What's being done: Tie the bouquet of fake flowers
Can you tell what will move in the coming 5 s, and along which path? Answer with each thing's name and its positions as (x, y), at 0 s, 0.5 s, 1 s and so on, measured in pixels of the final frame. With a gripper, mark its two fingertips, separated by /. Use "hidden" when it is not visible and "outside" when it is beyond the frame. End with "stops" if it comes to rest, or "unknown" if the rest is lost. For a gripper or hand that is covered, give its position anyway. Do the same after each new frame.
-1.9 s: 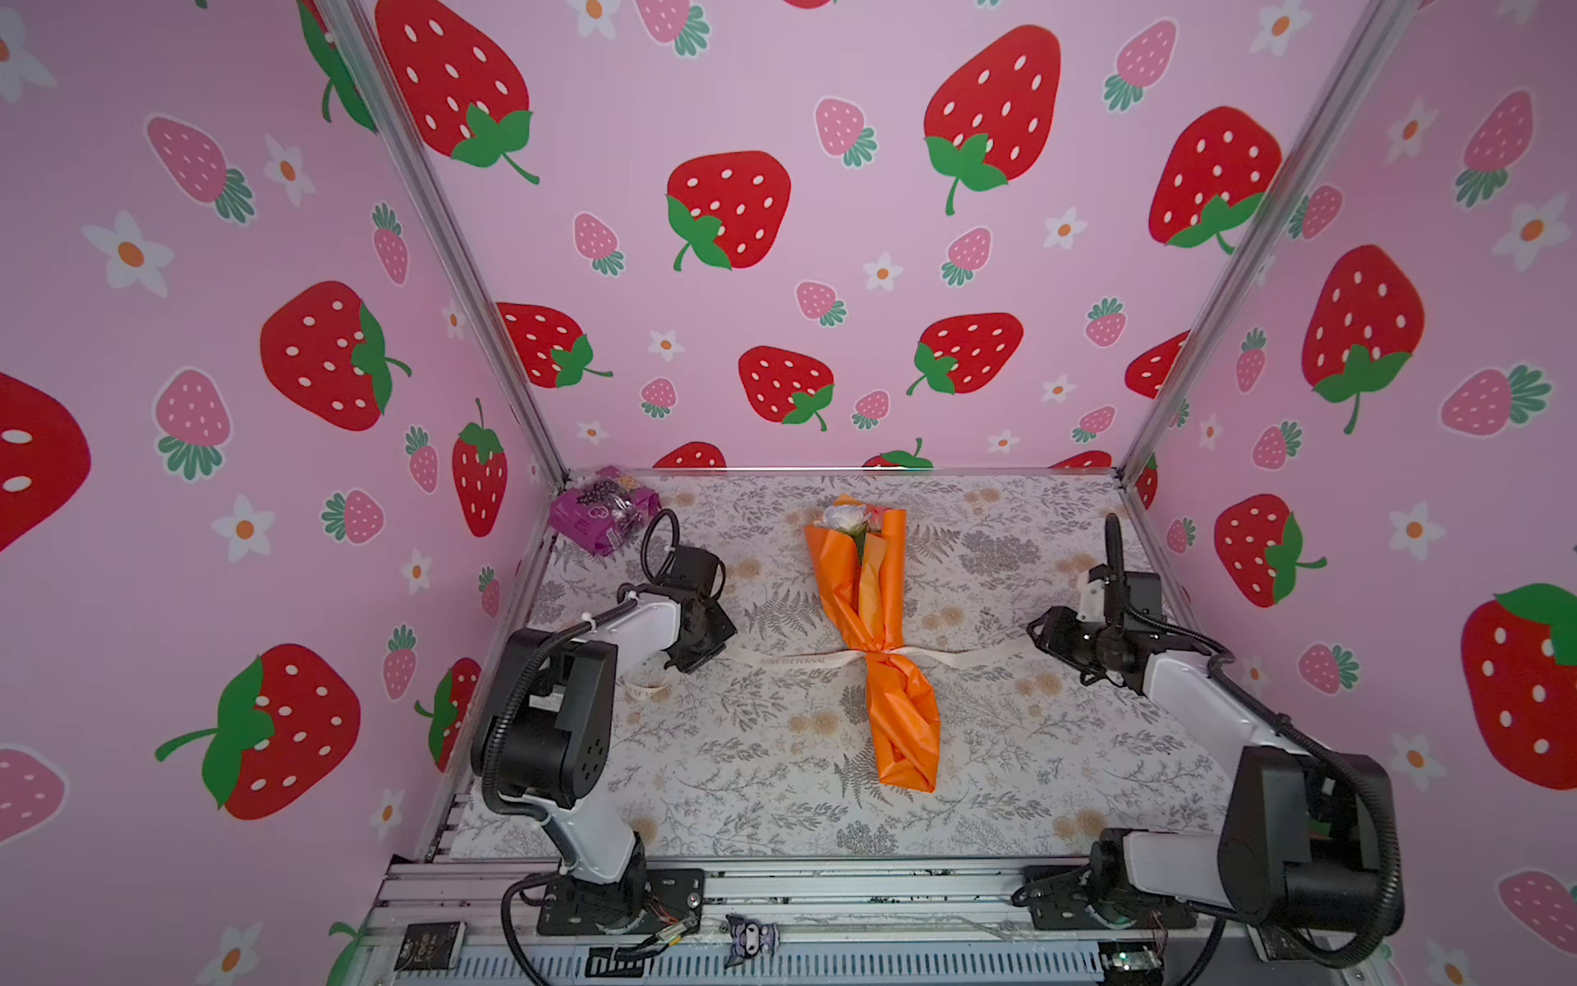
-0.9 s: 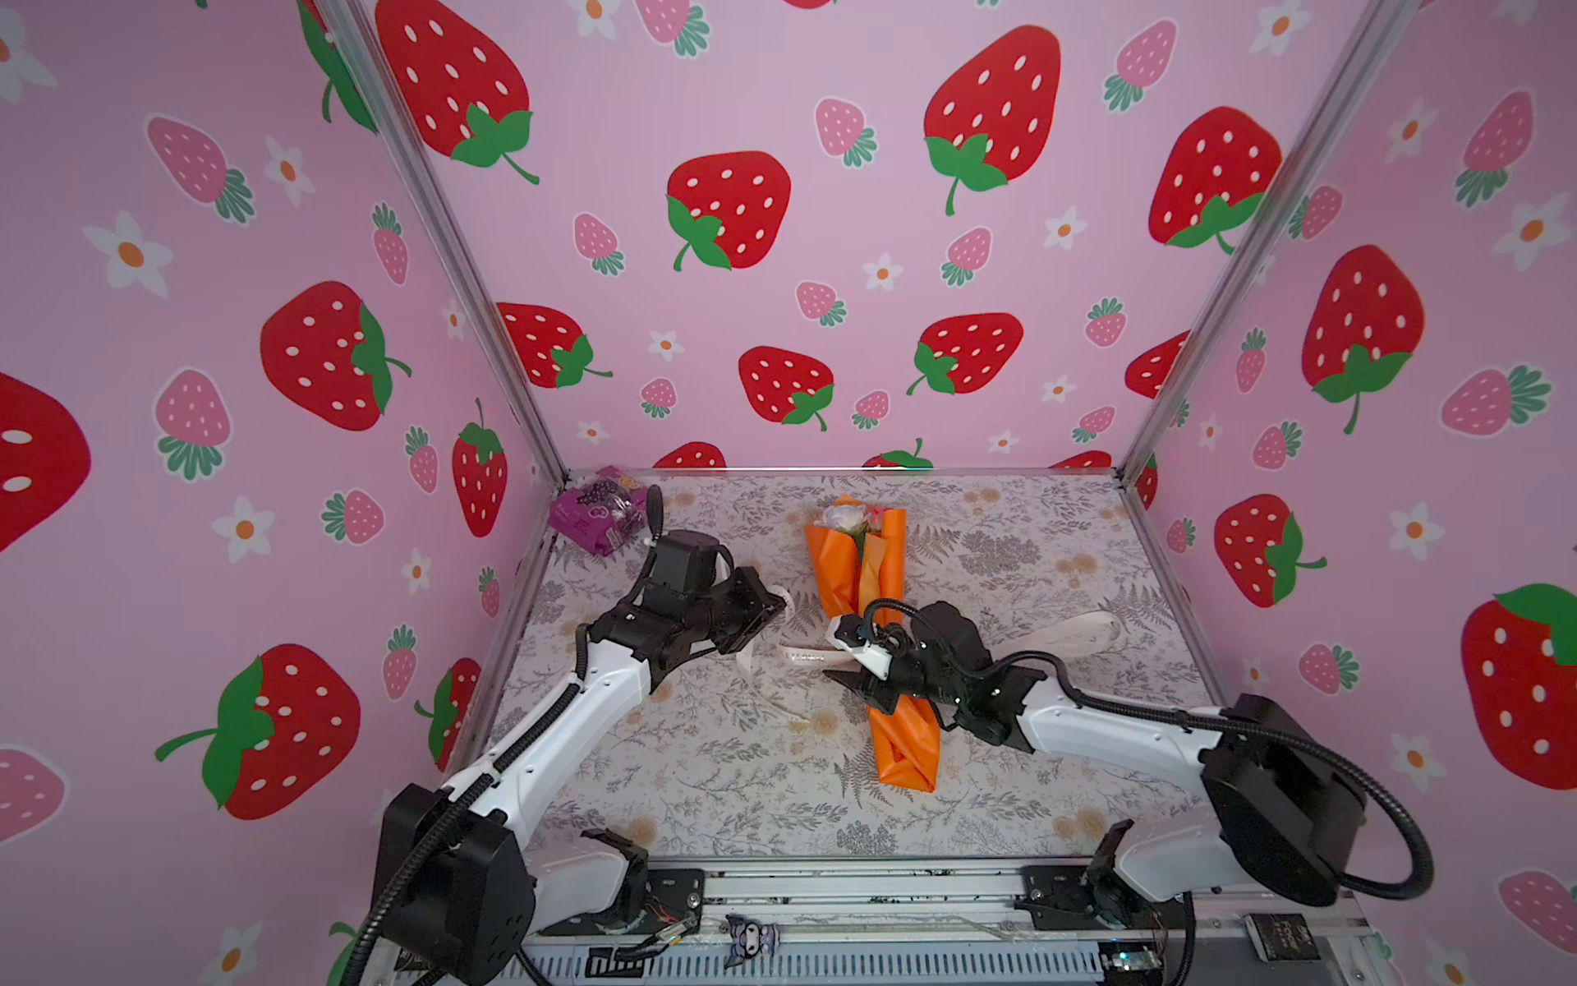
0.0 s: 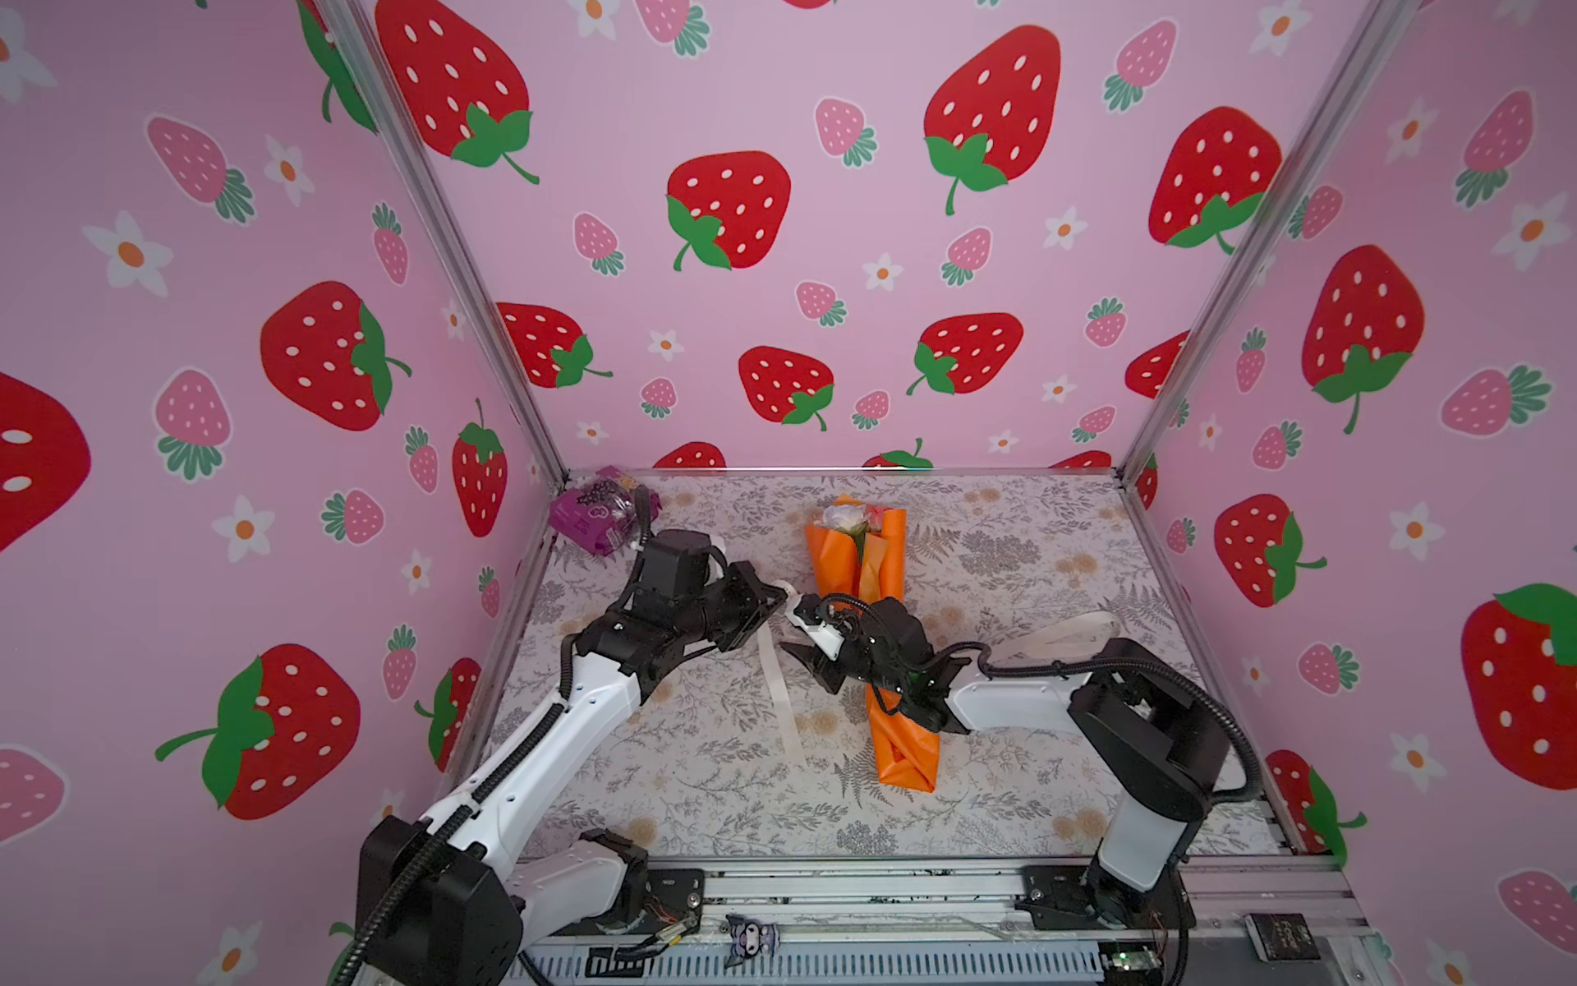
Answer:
left gripper: (786, 592)/(781, 601) (786, 589)/(781, 599) (791, 609)/(785, 622) (839, 634)/(832, 647) (873, 631)/(865, 643) (873, 622)/(866, 634) (870, 624)/(865, 634) (874, 634)/(869, 644) stops
right gripper: (788, 619)/(781, 646) (791, 614)/(784, 631) (847, 601)/(845, 615) (873, 601)/(873, 612) (875, 610)/(875, 620) (891, 609)/(897, 629) (919, 601)/(934, 638) (1024, 640)/(1026, 659) (1038, 629)/(1040, 643) (1029, 607)/(1033, 622) (1030, 621)/(1040, 635)

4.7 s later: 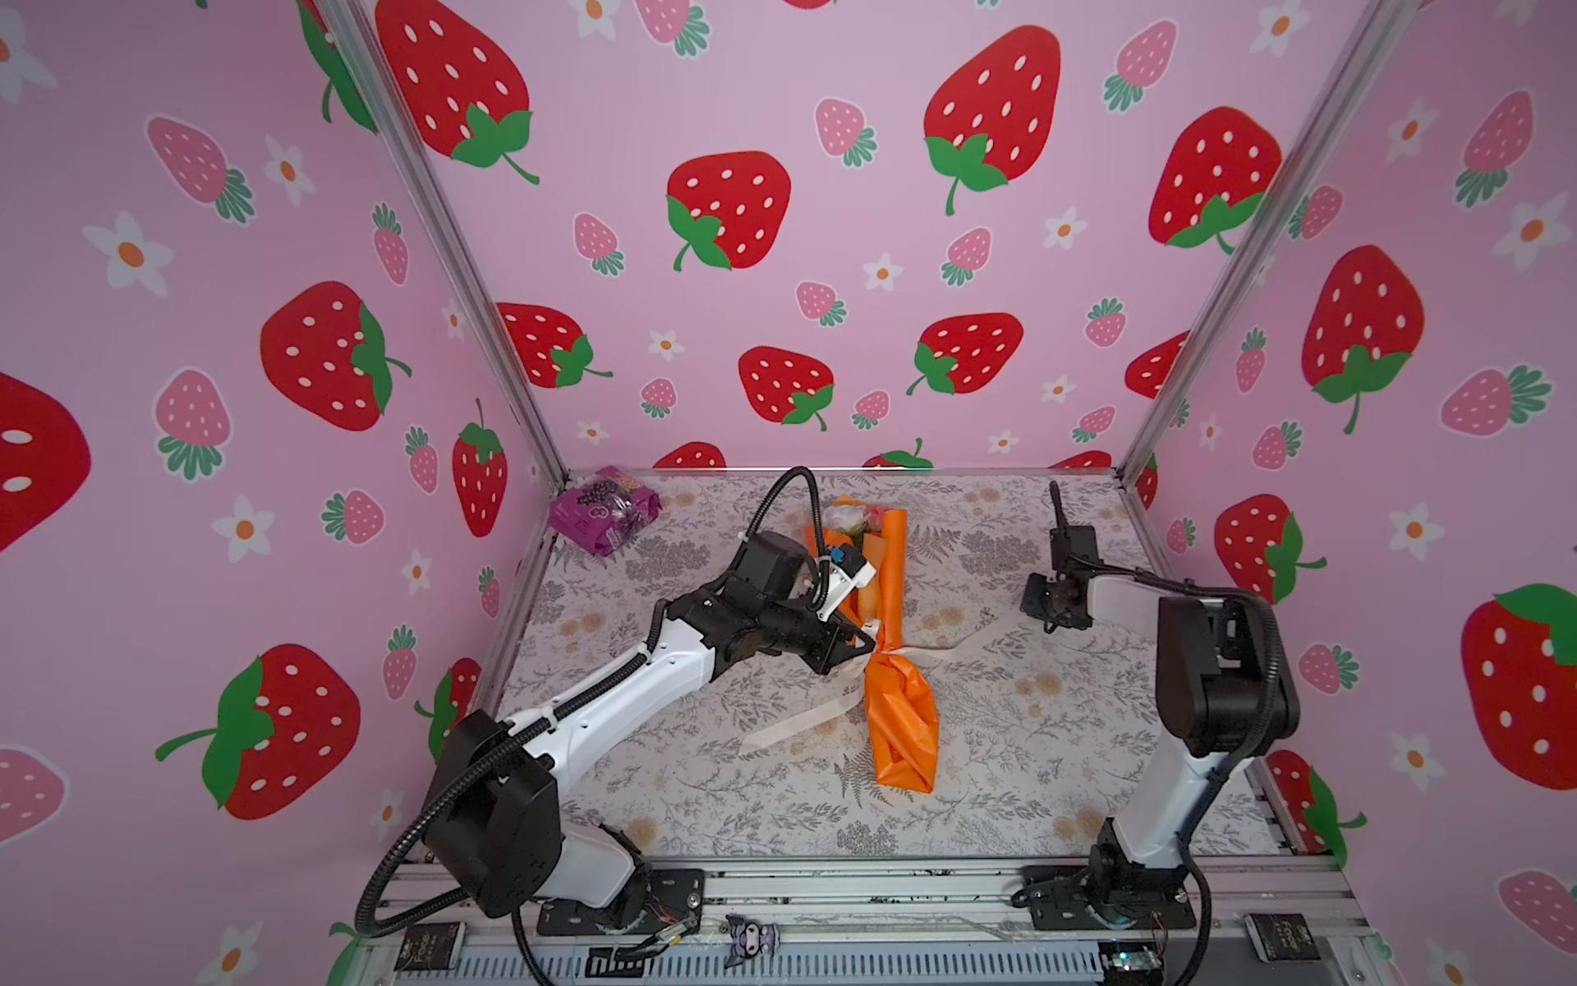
right gripper: (1025, 599)/(1030, 614) (1033, 636)/(1046, 649) (1053, 632)/(1071, 646) (1053, 633)/(1067, 645) (1050, 632)/(1063, 646) (994, 611)/(1006, 623) (927, 582)/(936, 596) (861, 553)/(866, 568) (856, 569)/(860, 582) (867, 596)/(870, 608) (878, 623)/(880, 633)

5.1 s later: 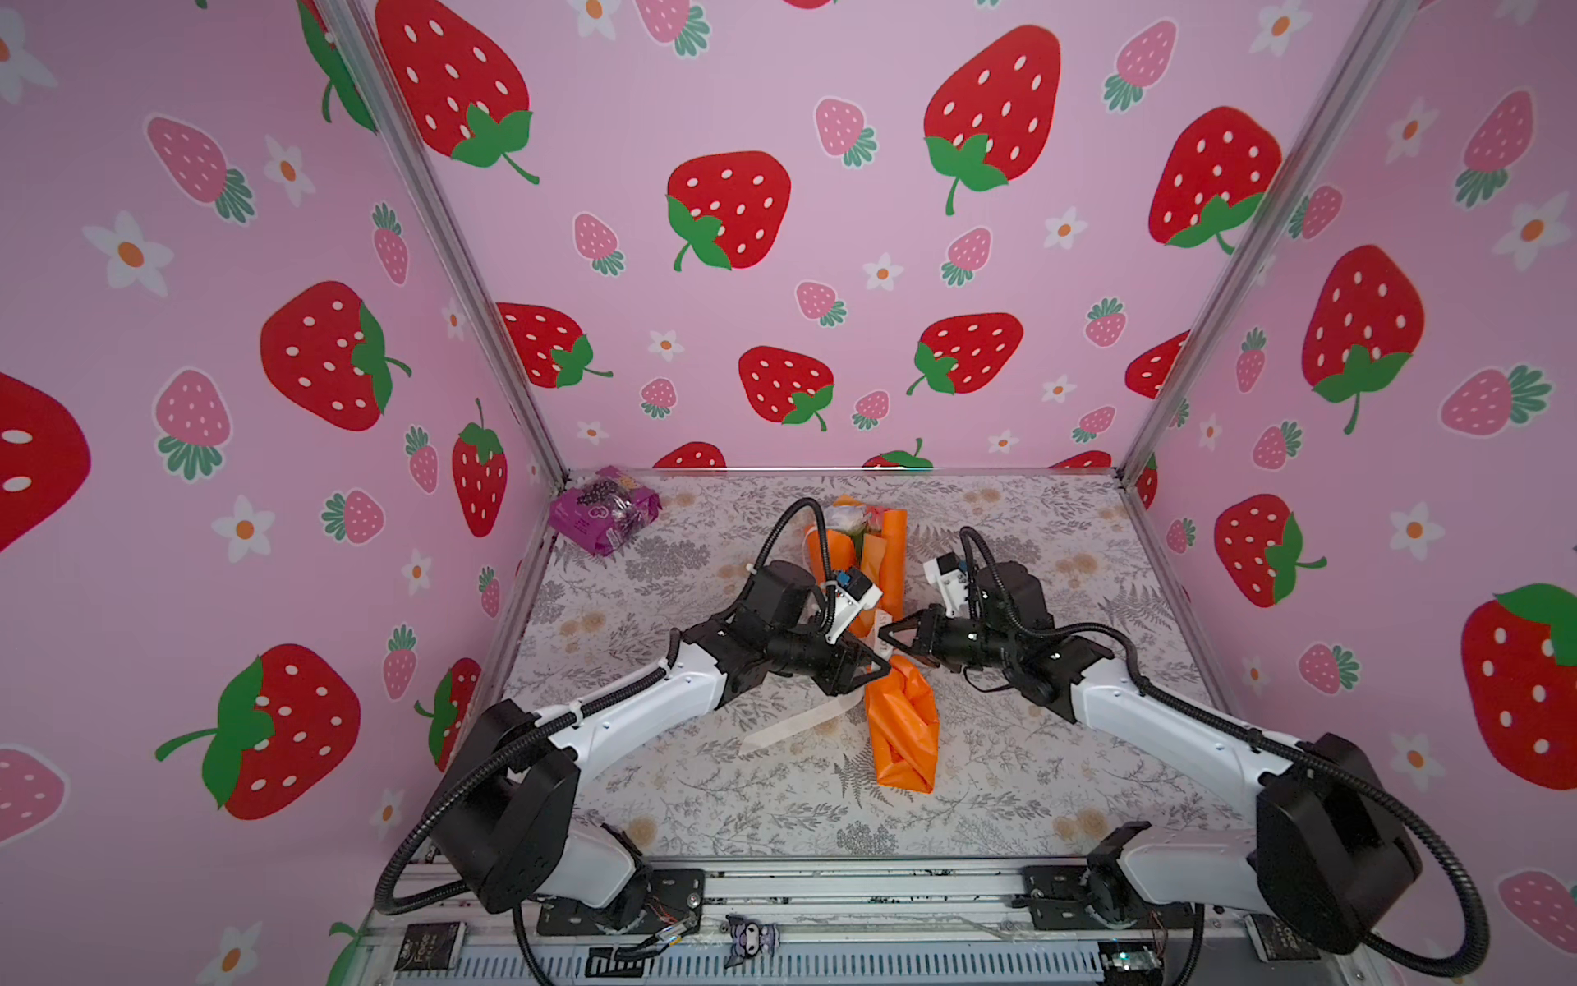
left gripper: (890, 663)/(882, 673) (823, 631)/(818, 641) (829, 635)/(823, 647) (835, 638)/(827, 653) (840, 641)/(830, 658) (840, 640)/(830, 658) (840, 639)/(830, 658) (847, 641)/(837, 658) (844, 647)/(834, 662) (840, 653)/(830, 666) (873, 642)/(867, 652)

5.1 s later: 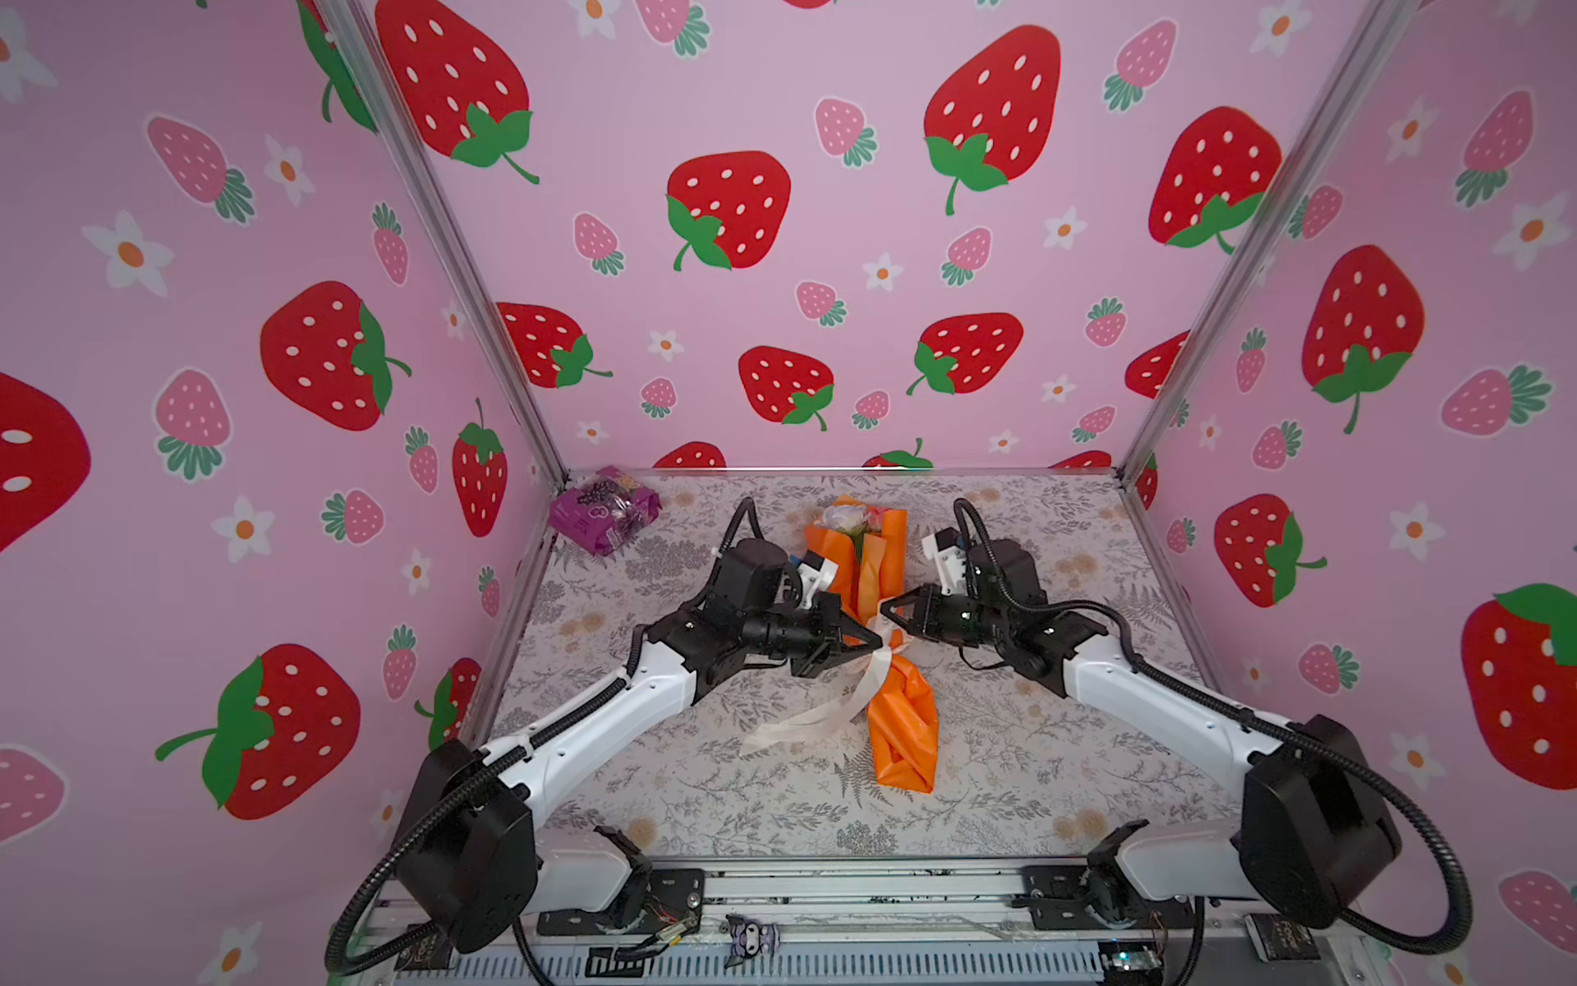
left gripper: (882, 638)/(877, 648) (904, 642)/(896, 652) (901, 663)/(894, 673) (903, 663)/(896, 673) (887, 653)/(880, 663) (889, 633)/(882, 645) (883, 630)/(877, 639) stops
right gripper: (880, 601)/(882, 611) (881, 602)/(883, 611) (883, 598)/(886, 608) (881, 599)/(884, 609) (880, 604)/(882, 614) (877, 606)/(879, 616) (868, 668)/(867, 681) (854, 731)/(852, 747) (799, 759)/(813, 783) (786, 757)/(799, 779) (814, 717)/(823, 731)

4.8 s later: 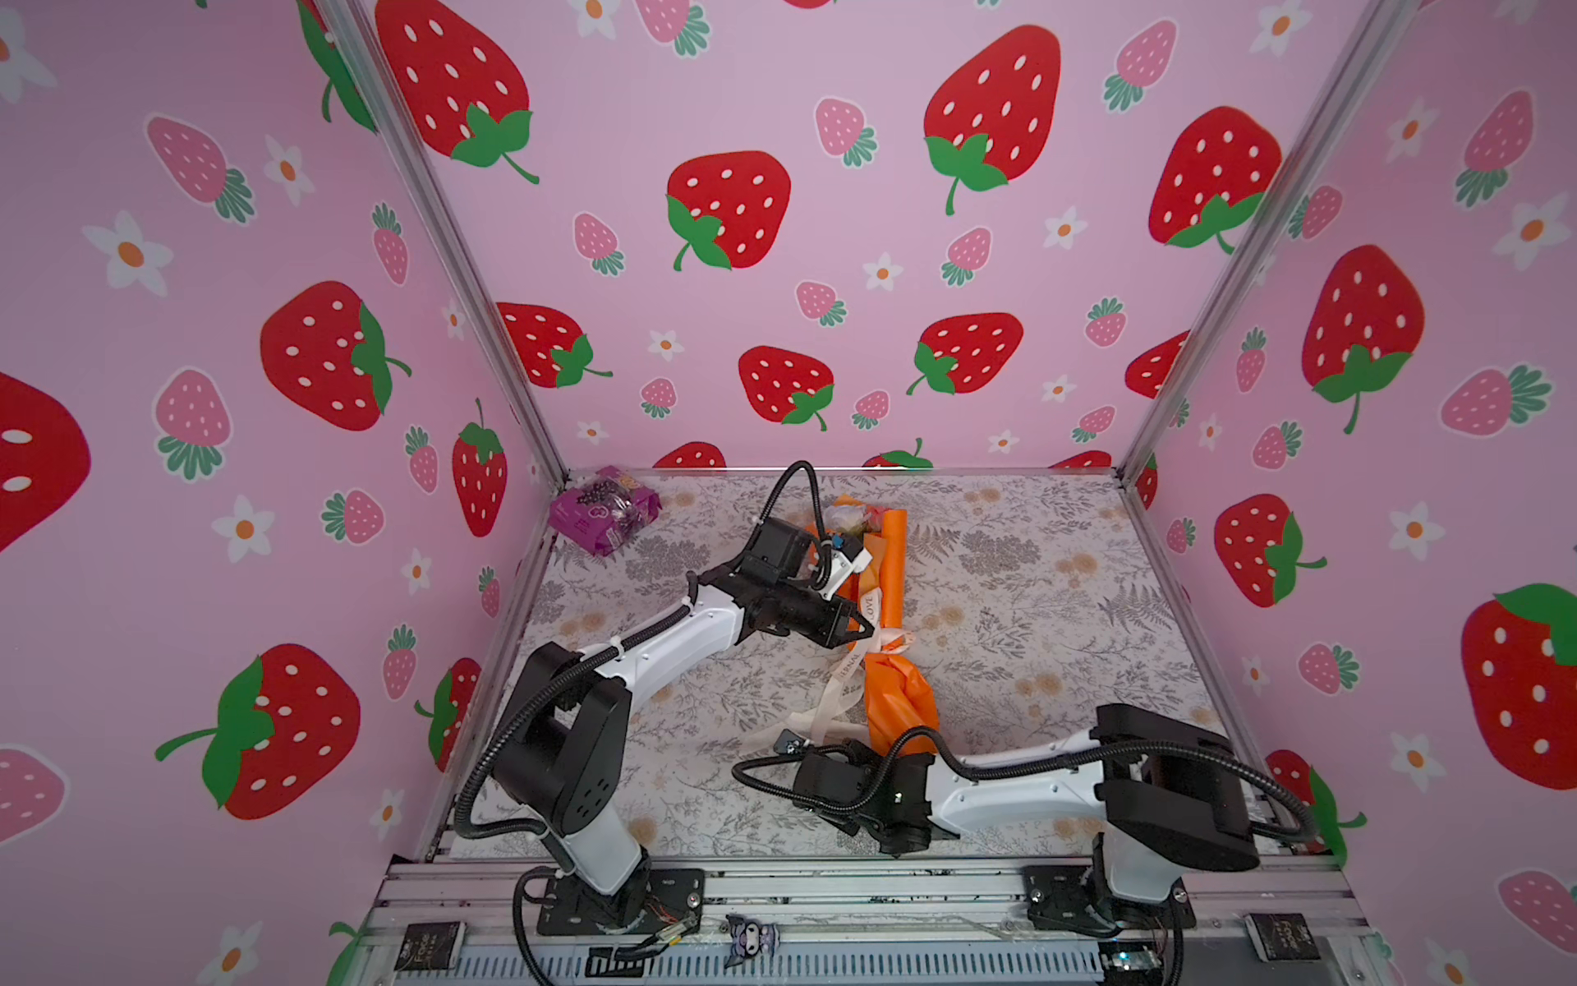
cream ribbon: (838, 695) (849, 693) (866, 692) (877, 679) stops
left gripper: (875, 626)/(870, 634) (874, 627)/(869, 634) (872, 630)/(867, 637) (872, 633)/(867, 641) (867, 651)/(860, 658) (853, 683)/(845, 693) (850, 688)/(843, 698) (862, 671)/(855, 681) (875, 654)/(867, 664) (885, 642)/(878, 652) (887, 646)/(880, 656)
right gripper: (784, 757)/(796, 779) (861, 698)/(870, 709) (922, 686)/(934, 696) (936, 681)/(948, 693) (944, 670)/(951, 690) stops

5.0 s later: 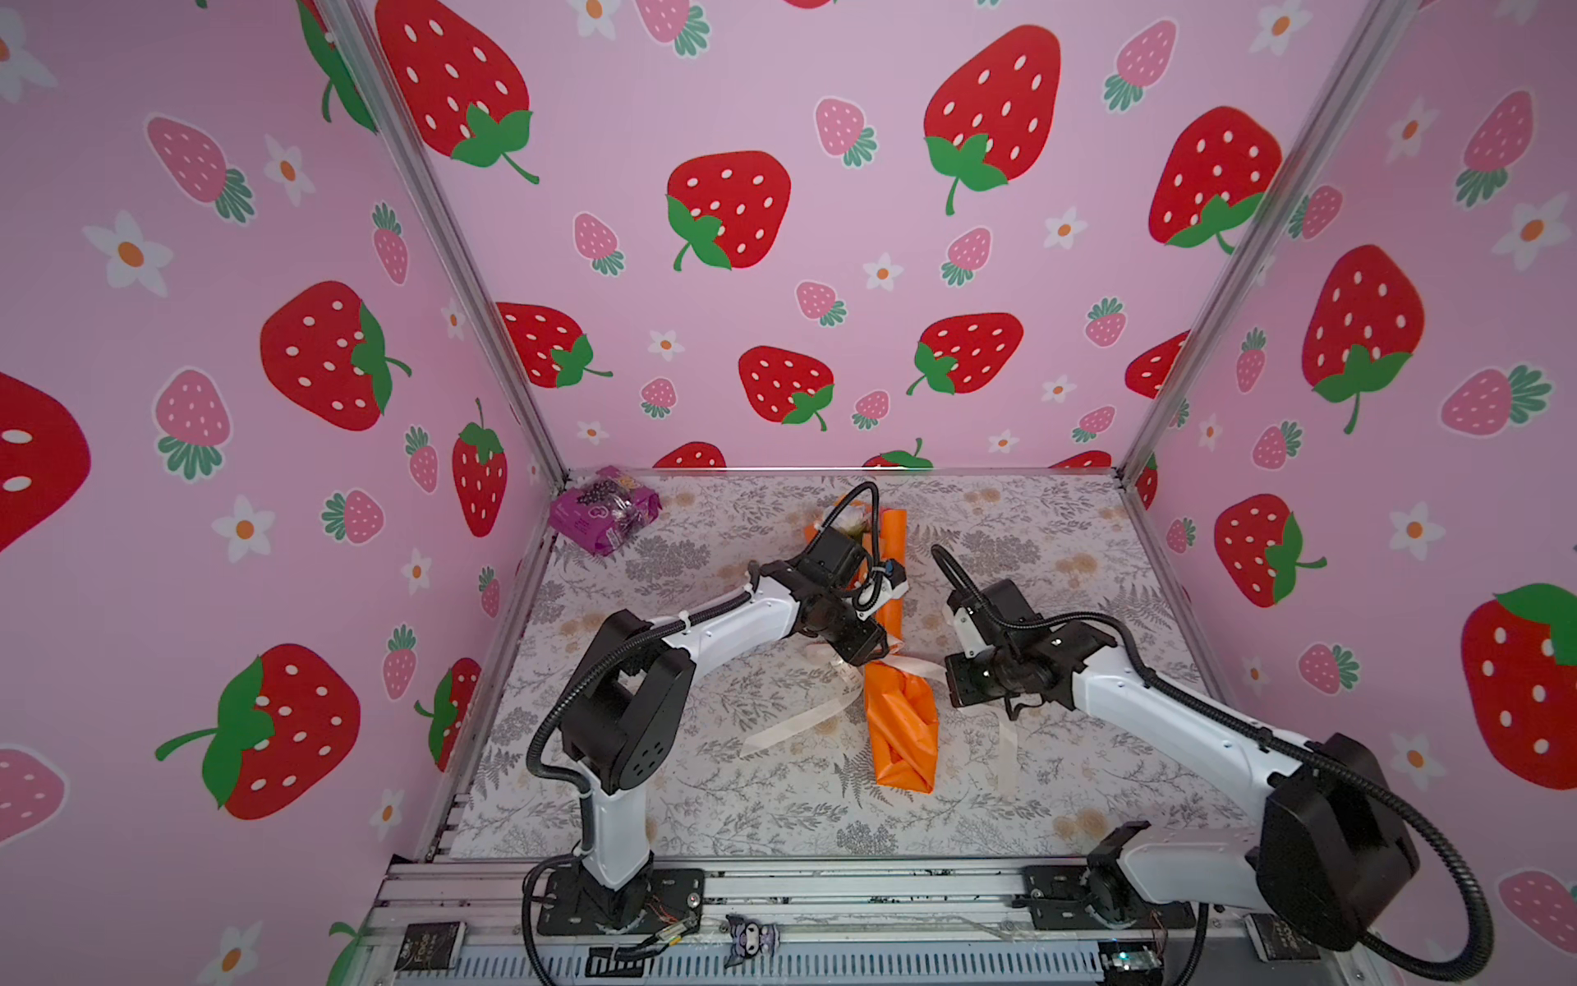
right gripper: (949, 668)/(954, 688) (948, 669)/(953, 689) (947, 670)/(952, 690) (939, 678)/(944, 695) (926, 690)/(931, 703) (906, 684)/(911, 693) (903, 687)/(907, 697) (896, 676)/(901, 686) (896, 687)/(901, 697) (898, 686)/(908, 701) (899, 680)/(917, 703)

